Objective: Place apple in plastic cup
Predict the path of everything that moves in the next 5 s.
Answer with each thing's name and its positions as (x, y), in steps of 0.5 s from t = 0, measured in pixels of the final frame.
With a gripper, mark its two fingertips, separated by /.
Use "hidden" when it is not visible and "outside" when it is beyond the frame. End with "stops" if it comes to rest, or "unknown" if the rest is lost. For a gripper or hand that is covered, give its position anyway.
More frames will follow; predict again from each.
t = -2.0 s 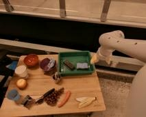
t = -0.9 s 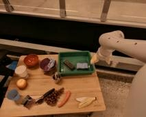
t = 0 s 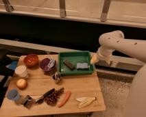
robot's right gripper: (93, 63)/(109, 62) (89, 62)/(105, 60) (72, 63)/(87, 59) (69, 64)/(84, 59) (66, 65)/(81, 59) (46, 69)/(60, 60) (41, 71)/(55, 61) (36, 70)/(50, 58) (24, 73)/(36, 61) (17, 82)/(28, 68) (18, 82)/(29, 68)

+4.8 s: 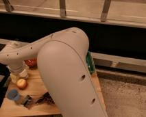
apple: (22, 84) (22, 84) (22, 84) (22, 84) (22, 84) (22, 84) (22, 84) (21, 84) (23, 82) (24, 78) (18, 80)
robot's right gripper: (17, 81)/(28, 68) (20, 83)/(32, 72) (23, 82)/(33, 71) (21, 82)/(32, 72) (18, 84)/(29, 74) (17, 85)/(27, 74) (16, 86)/(27, 76) (18, 86)/(25, 79) (22, 81)/(24, 80) (25, 77)/(26, 76) (15, 79)/(16, 78)

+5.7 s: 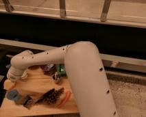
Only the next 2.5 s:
apple: (10, 84) (11, 89) (11, 93) (11, 94) stops
robot's right gripper: (10, 83)/(11, 82) (11, 86)/(12, 85) (9, 95)/(14, 86) (7, 99)/(16, 85) (7, 98)/(16, 83) (10, 90)/(19, 75)

